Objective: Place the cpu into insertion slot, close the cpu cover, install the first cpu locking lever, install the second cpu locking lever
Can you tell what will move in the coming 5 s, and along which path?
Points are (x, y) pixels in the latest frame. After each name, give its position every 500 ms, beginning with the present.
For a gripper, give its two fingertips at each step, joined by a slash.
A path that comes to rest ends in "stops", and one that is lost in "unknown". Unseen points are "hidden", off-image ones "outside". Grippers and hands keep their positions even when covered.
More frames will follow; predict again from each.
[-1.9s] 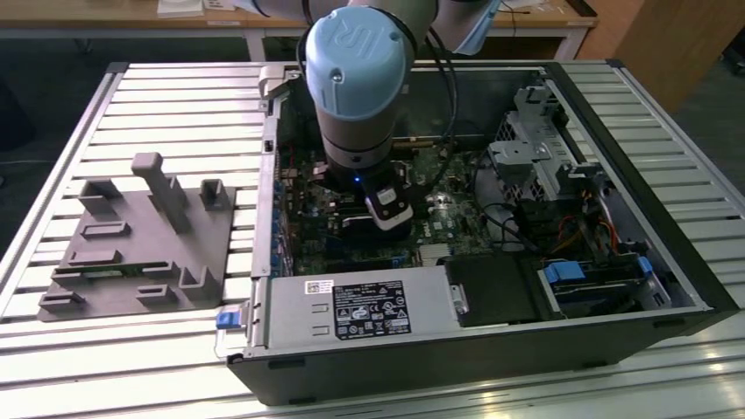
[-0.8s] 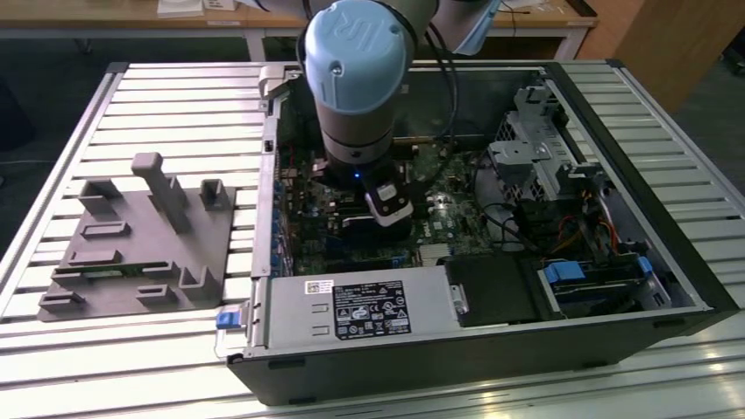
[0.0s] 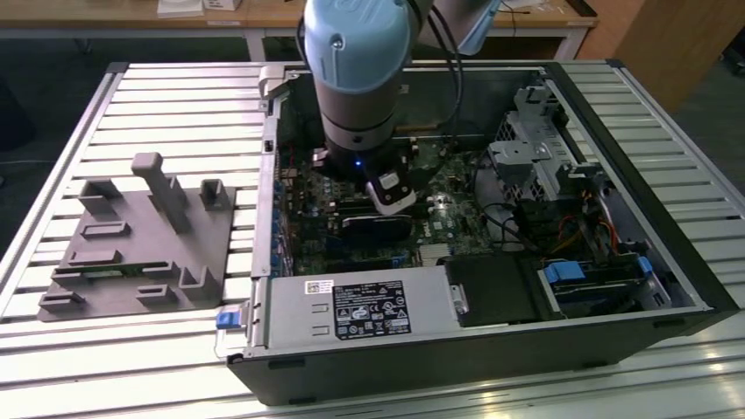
gripper: (364, 192)/(363, 192) (366, 194)/(366, 194) (366, 195)/(366, 195) (367, 192)/(367, 192) (371, 191)/(371, 191) (378, 190)/(378, 190) (382, 188)/(381, 188) (384, 185)/(384, 185) (386, 182)/(386, 182) stops

